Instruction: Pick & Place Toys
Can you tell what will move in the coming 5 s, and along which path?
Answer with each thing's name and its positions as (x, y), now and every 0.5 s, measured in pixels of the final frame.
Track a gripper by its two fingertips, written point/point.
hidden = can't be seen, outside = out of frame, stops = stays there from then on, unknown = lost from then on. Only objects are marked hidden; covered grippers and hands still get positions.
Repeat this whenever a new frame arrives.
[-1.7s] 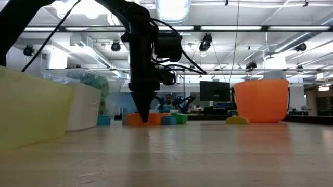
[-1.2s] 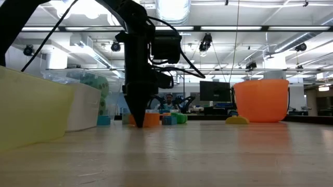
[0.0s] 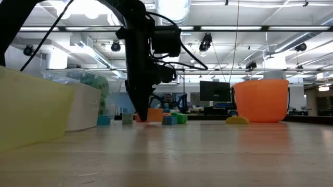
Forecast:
large orange block: (149, 115) (152, 98) (129, 86) (89, 77) (56, 70) hidden hidden hidden (88, 101) stops
robot's left gripper: (142, 118)/(143, 119) (149, 103)/(150, 102) (132, 75)/(131, 72) (82, 41)/(79, 36) (39, 77)/(35, 75) (37, 96)/(32, 95) (44, 98)/(39, 97) (58, 85)/(44, 78) (89, 53)/(86, 53) (92, 66)/(100, 69) (98, 69)/(105, 70)

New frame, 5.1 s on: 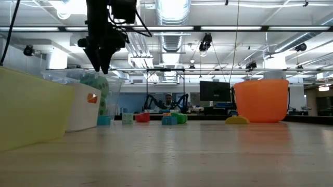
robot's left gripper: (98, 71)/(105, 73) (100, 77)/(105, 79) (105, 79)/(105, 79) (113, 78)/(114, 78) (114, 79)/(115, 79) (118, 79)/(119, 79) (114, 80)/(123, 78) (115, 71)/(126, 69) (133, 65)/(139, 63) (135, 89)/(137, 91) (132, 104)/(129, 108)

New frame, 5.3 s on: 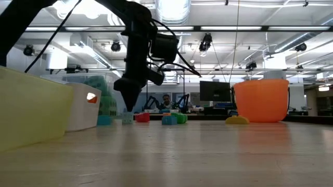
pale green cube: (127, 118) (127, 118) (127, 118) (124, 118) (127, 114) (130, 87) (101, 54) (45, 62) hidden hidden hidden
robot's left gripper: (134, 105)/(130, 110) (132, 113)/(126, 120) (131, 116)/(124, 122) (128, 118)/(127, 120) (131, 115)/(130, 116) (137, 89)/(135, 88) (114, 40)/(112, 37) (48, 67)/(51, 65) (30, 88)/(34, 88) (36, 92)/(41, 92) (34, 97)/(39, 97)

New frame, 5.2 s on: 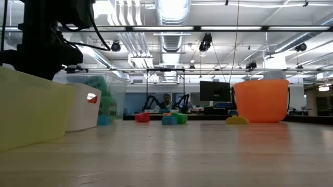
yellow rounded block: (237, 120) (237, 120) (237, 120) (237, 120) (237, 120) (237, 120) (237, 120) (237, 120) (235, 121) (232, 121) (208, 76)
robot's left gripper: (34, 98)/(39, 98) (28, 98)/(40, 98) (25, 89)/(41, 87) (54, 63)/(69, 55) (83, 35)/(95, 20) (81, 35)/(93, 20) (78, 34)/(90, 18) (77, 33)/(90, 17) (77, 33)/(90, 16) (77, 33)/(90, 16) (94, 24)/(107, 3)
robot's right gripper: outside outside outside (217, 26)/(223, 35) (229, 79)/(229, 81) (232, 106)/(231, 106) (240, 120)/(239, 119) (242, 129)/(241, 128) (234, 127)/(234, 127) (235, 128)/(233, 128) (226, 110)/(224, 111)

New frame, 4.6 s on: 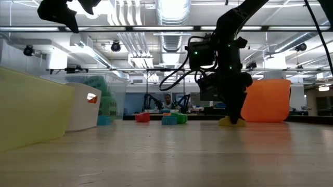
yellow rounded block: (232, 122) (202, 64) (172, 7) (163, 4) (159, 1) (159, 1) (154, 1) (115, 17) (64, 44) (52, 65) hidden
robot's left gripper: (77, 33)/(90, 16) (101, 20)/outside outside (143, 5)/outside (151, 7)/outside outside outside (118, 18)/(122, 12) (62, 47)/(66, 44) (48, 82)/(52, 80) (38, 95)/(43, 94)
robot's right gripper: (235, 128)/(234, 128) (216, 96)/(215, 98) (173, 12)/(175, 18) (157, 6)/(160, 11) outside/(157, 3) (155, 0)/(157, 5) outside/(156, 4) outside/(159, 7) (157, 18)/(168, 33) (160, 29)/(171, 44) (158, 27)/(169, 43)

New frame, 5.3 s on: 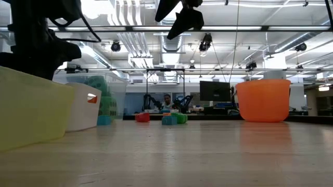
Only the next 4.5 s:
bright green block: (179, 118) (179, 118) (179, 118) (179, 118) (179, 118) (179, 118) (179, 118) (179, 118) (180, 117) (191, 117)
robot's left gripper: (38, 98)/(43, 98) (37, 98)/(47, 97) (32, 99)/(51, 97) (21, 92)/(42, 89) (62, 51)/(79, 39) (66, 32)/(79, 15) (62, 14)/outside (61, 10)/outside (62, 8)/outside (62, 7)/outside
robot's right gripper: (158, 27)/(169, 43) (158, 26)/(169, 43) (158, 26)/(169, 43) (164, 38)/(171, 50) (161, 73)/(169, 80) (157, 97)/(171, 102) (157, 111)/(170, 114) (160, 115)/(173, 117) (164, 123)/(178, 124) (164, 118)/(177, 120)

